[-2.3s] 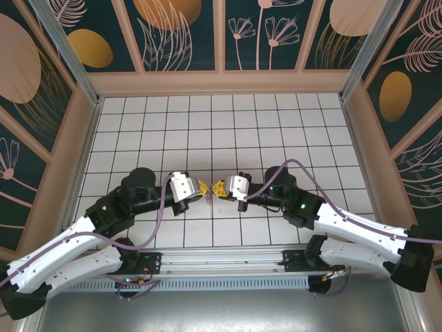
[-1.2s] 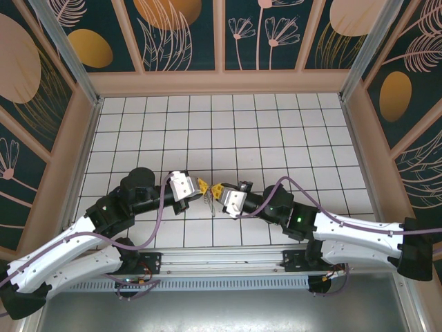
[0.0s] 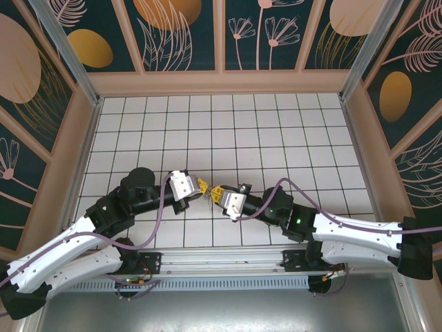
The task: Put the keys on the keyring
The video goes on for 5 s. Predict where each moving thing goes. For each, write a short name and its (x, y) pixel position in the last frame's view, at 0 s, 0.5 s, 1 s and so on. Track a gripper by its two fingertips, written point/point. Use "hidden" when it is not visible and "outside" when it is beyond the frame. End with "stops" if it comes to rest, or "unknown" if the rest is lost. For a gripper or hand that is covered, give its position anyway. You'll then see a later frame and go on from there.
metal keyring holder plate with rings: (209, 196) (209, 196) (209, 190) (208, 184) (207, 178) (208, 177) (209, 176) (210, 172) (212, 167) (209, 172) (198, 177)
key with red tag: (211, 192) (210, 191) (210, 183) (210, 176) (210, 168) (210, 168) (209, 167) (208, 163) (207, 159) (211, 203) (210, 204)
robot's left gripper: (207, 185)/(207, 185) (206, 185)/(206, 185) (207, 179)/(207, 179) (207, 168)/(207, 168) (205, 164)/(205, 164) (205, 163)/(205, 163) (205, 163)/(205, 163) (205, 160)/(205, 160) (204, 157)/(204, 157) (201, 155)/(201, 155) (192, 160)/(192, 160)
robot's right gripper: (212, 192)/(213, 191) (214, 190)/(216, 186) (224, 185)/(231, 169) (222, 188)/(228, 172) (216, 189)/(222, 174) (214, 186)/(218, 177) (216, 179)/(216, 179) (219, 172)/(219, 172) (218, 171)/(219, 171) (215, 180)/(219, 174) (228, 174)/(239, 161)

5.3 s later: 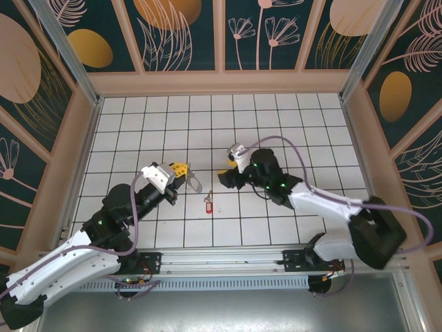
metal keyring holder plate with rings: (192, 181) (193, 189) (192, 190) (188, 190) (187, 191) (187, 190) (187, 190) (187, 194) (196, 196) (207, 197) (215, 198)
key with red tag: (209, 204) (209, 205) (209, 205) (209, 205) (208, 205) (207, 207) (202, 206) (215, 206) (220, 198) (222, 188) (233, 176)
robot's left gripper: (186, 165)/(186, 165) (183, 174)/(183, 174) (182, 176)/(182, 176) (179, 176)/(179, 176) (178, 176)/(178, 176) (178, 176)/(178, 176) (178, 176)/(178, 176) (179, 177)/(179, 177) (197, 187)/(197, 187) (209, 188)/(209, 188) (214, 183)/(214, 183)
robot's right gripper: (219, 172)/(228, 163) (211, 190)/(218, 183) (211, 198)/(217, 191) (210, 199)/(215, 193) (208, 201)/(213, 195) (208, 202)/(211, 199) (208, 203)/(208, 203) (216, 202)/(216, 202) (222, 185)/(222, 185) (224, 186)/(224, 186) (234, 172)/(234, 172)

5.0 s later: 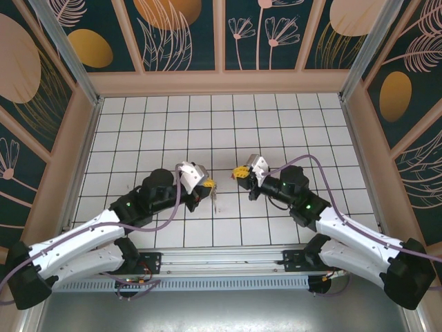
metal keyring holder plate with rings: (215, 198) (217, 199) (218, 201) (219, 202) (220, 203) (221, 204) (221, 203) (220, 203) (221, 203) (221, 203) (224, 200)
key with red tag: (233, 176) (247, 181) (238, 187) (240, 188) (242, 189) (244, 190) (244, 190) (244, 190) (244, 189) (243, 188) (241, 186)
robot's left gripper: (214, 183)/(214, 183) (215, 188)/(215, 188) (219, 185)/(219, 185) (239, 187)/(239, 187) (243, 191)/(243, 191) (243, 193)/(244, 193) (240, 191)/(242, 194) (240, 189)/(243, 193) (239, 189)/(239, 189) (240, 186)/(240, 186) (232, 182)/(232, 182)
robot's right gripper: (234, 172)/(234, 172) (249, 175)/(249, 175) (242, 182)/(247, 180) (268, 159)/(278, 158) (273, 168)/(283, 168) (274, 168)/(283, 168) (277, 168)/(287, 169) (280, 166)/(289, 167) (280, 166)/(289, 167) (278, 168)/(286, 168) (263, 182)/(268, 177)

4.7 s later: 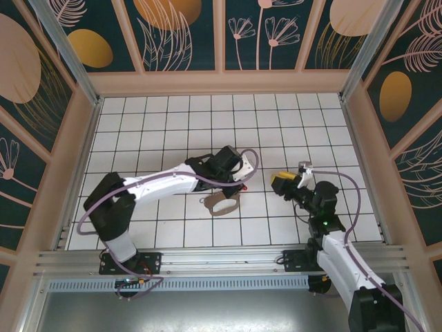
key with red tag: (242, 187) (240, 185) (239, 184) (235, 186) (230, 189) (228, 190) (225, 192) (223, 194) (222, 195) (221, 195) (222, 191)
robot's left gripper: (240, 185)/(240, 185) (229, 185)/(229, 185) (226, 183)/(226, 183) (227, 184)/(227, 184) (227, 185)/(227, 185) (226, 186)/(226, 186) (222, 185)/(223, 188) (220, 190)/(221, 191) stops
robot's right gripper: (272, 175)/(279, 173) (252, 187)/(256, 181) (242, 187)/(244, 179) (234, 190)/(234, 183) (229, 190)/(229, 185) (228, 189)/(228, 189) (224, 187)/(224, 187) (222, 192)/(222, 192) (223, 193)/(223, 193) (222, 194)/(222, 194) (223, 194)/(224, 187)

